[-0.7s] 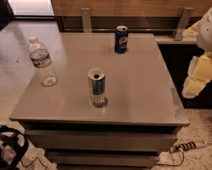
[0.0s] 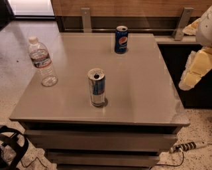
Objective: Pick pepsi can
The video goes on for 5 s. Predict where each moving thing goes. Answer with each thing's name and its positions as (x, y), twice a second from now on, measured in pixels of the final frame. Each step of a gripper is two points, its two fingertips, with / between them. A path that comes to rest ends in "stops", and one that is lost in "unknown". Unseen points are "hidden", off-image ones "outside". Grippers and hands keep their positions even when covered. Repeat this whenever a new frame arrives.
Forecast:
robot gripper: (183, 87)/(184, 31) (178, 77)/(188, 27) (173, 66)/(192, 23) (170, 61)/(191, 20) (163, 55)/(183, 17) (155, 50)/(172, 16) (147, 46)/(164, 16) (141, 45)/(159, 19) (136, 45)/(153, 22) (131, 46)/(148, 24) (125, 46)/(143, 26)

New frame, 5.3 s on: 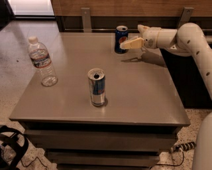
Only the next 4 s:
blue Pepsi can: (121, 40) (121, 40) (121, 40) (121, 40) (120, 40) (119, 40) (118, 38) (118, 30) (119, 23)
robot gripper: (122, 46)/(139, 27) (118, 45)/(133, 27) (113, 43)/(127, 28) (113, 40)/(121, 30) (113, 39)/(120, 30) (112, 39)/(119, 30) (111, 38)/(118, 28) (111, 31)/(119, 20) (111, 24)/(119, 12)

